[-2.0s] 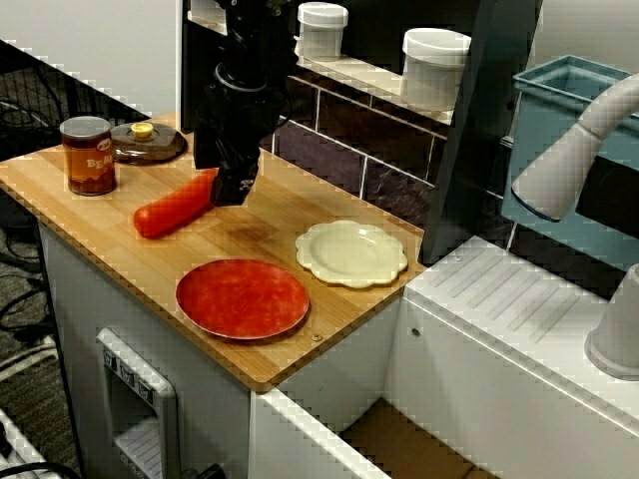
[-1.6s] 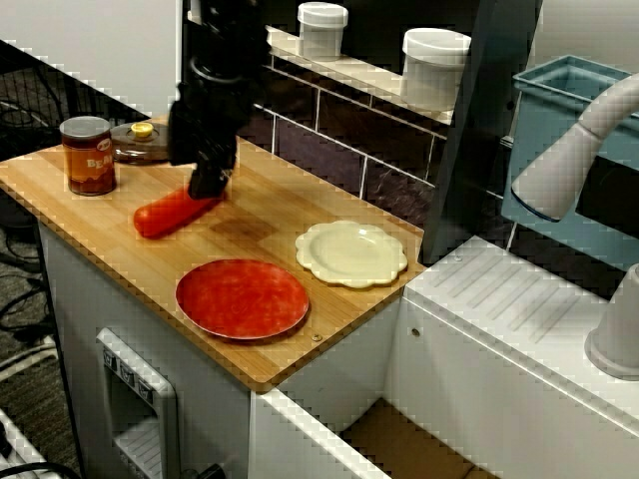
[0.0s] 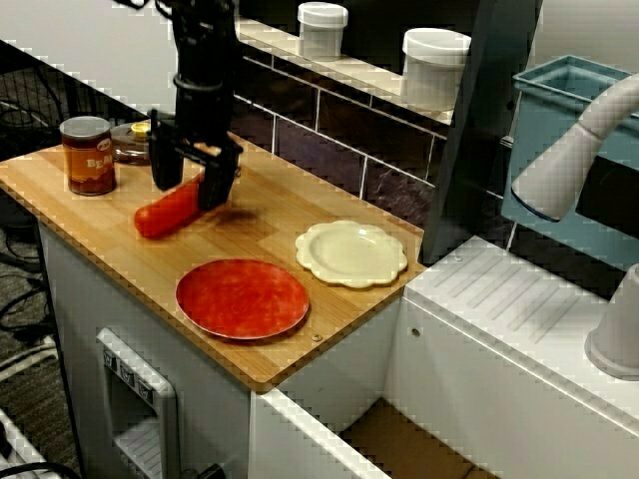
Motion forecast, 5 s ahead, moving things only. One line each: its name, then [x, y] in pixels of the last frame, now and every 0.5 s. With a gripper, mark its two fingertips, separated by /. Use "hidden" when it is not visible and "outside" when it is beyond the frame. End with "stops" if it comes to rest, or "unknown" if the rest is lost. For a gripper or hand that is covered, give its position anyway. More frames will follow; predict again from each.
red toy sausage: [181, 203] [182, 203] [183, 203] [233, 196] [285, 207] [321, 228] [322, 236] stops
black robot gripper: [210, 206]/[167, 187] [206, 211]/[172, 192] [203, 217]/[178, 198] [254, 213]/[231, 189] [305, 225]/[281, 200] [340, 244]/[316, 219] [338, 253]/[310, 221] [308, 228]/[275, 199] [257, 188]/[225, 165] [209, 165]/[181, 143] [170, 148]/[145, 128]

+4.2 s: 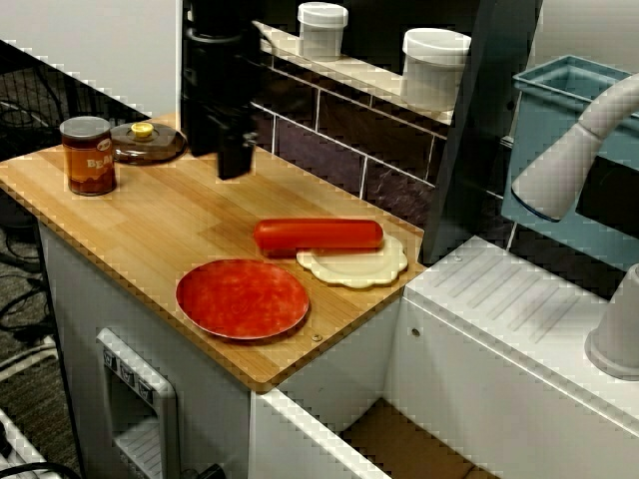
can of beans: [89, 156] [89, 156] [89, 156] [89, 156] [89, 156] [89, 156] [89, 156] [89, 156] [90, 156] [106, 157] [149, 166]
black robot gripper: [233, 176]/[203, 153] [193, 158]/[167, 137] [154, 141]/[131, 122] [115, 124]/[95, 107] [96, 119]/[79, 103] [81, 117]/[67, 102] [64, 112]/[54, 99] [48, 122]/[46, 110] [42, 150]/[45, 139] [60, 158]/[64, 146] [109, 174]/[114, 162]

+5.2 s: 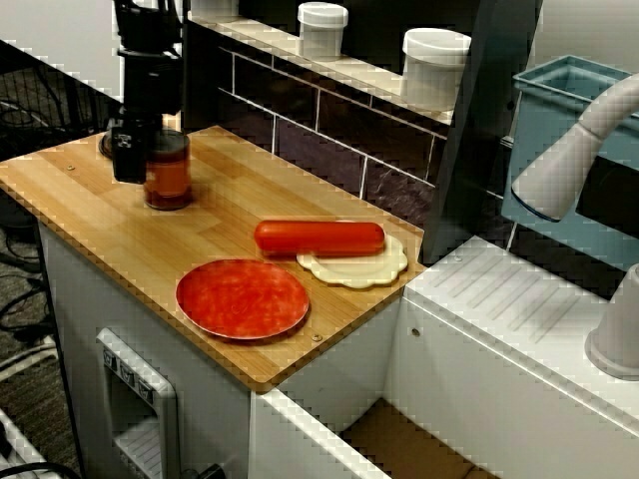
can of beans: [166, 170] [195, 177] [232, 188] [250, 197] stops
black robot gripper: [129, 181]/[134, 169] [157, 186]/[162, 174] [192, 201]/[198, 188] [209, 218]/[215, 205] [202, 206]/[207, 193] [179, 176]/[183, 164] [190, 155]/[190, 140] [226, 152]/[219, 129] [266, 173]/[246, 140] [302, 199]/[277, 164] [327, 222]/[300, 188]

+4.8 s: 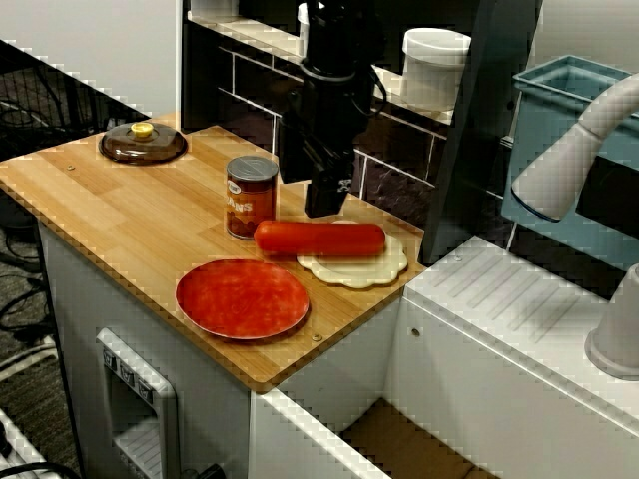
red toy sausage: [319, 238] [319, 238] [319, 238] [307, 227] [286, 209] [248, 190] [196, 187] [190, 219] [224, 245] [249, 276] [260, 294]
black robot gripper: [321, 215]/[295, 181] [331, 232]/[304, 199] [322, 248]/[299, 220] [306, 243]/[286, 218] [284, 223]/[266, 200] [243, 204]/[226, 181] [183, 203]/[170, 179] [174, 237]/[160, 211] [209, 266]/[196, 238] [233, 302]/[222, 272] [241, 329]/[233, 296]

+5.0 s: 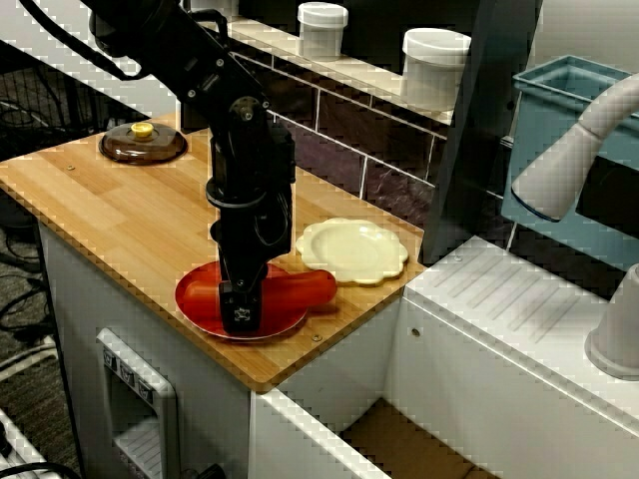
can of beans: hidden hidden [242, 197] [242, 197] [242, 197] [242, 197] [242, 197] [239, 196] [225, 192] [211, 188] [198, 184]
black robot gripper: [241, 329]/[233, 296] [223, 319]/[215, 272] [211, 272]/[201, 229] [216, 230]/[205, 191] [236, 204]/[223, 172] [265, 203]/[254, 180] [294, 203]/[287, 190] [299, 216]/[293, 203] [279, 211]/[273, 198] [259, 206]/[254, 194] [240, 202]/[235, 190]

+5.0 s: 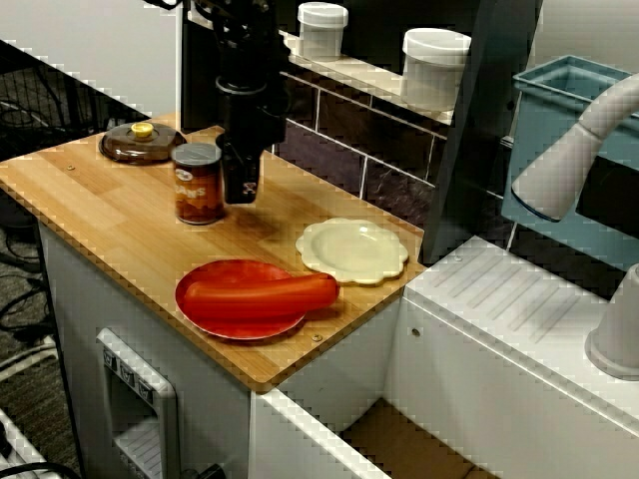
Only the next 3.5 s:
can of beans: [198, 184] [172, 177] [148, 174] [138, 174] stops
black robot gripper: [240, 202]/[235, 190] [212, 182]/[208, 171] [188, 173]/[184, 162] [191, 181]/[188, 169] [213, 194]/[209, 182] [234, 208]/[230, 195] [243, 223]/[238, 210] [245, 237]/[240, 223]

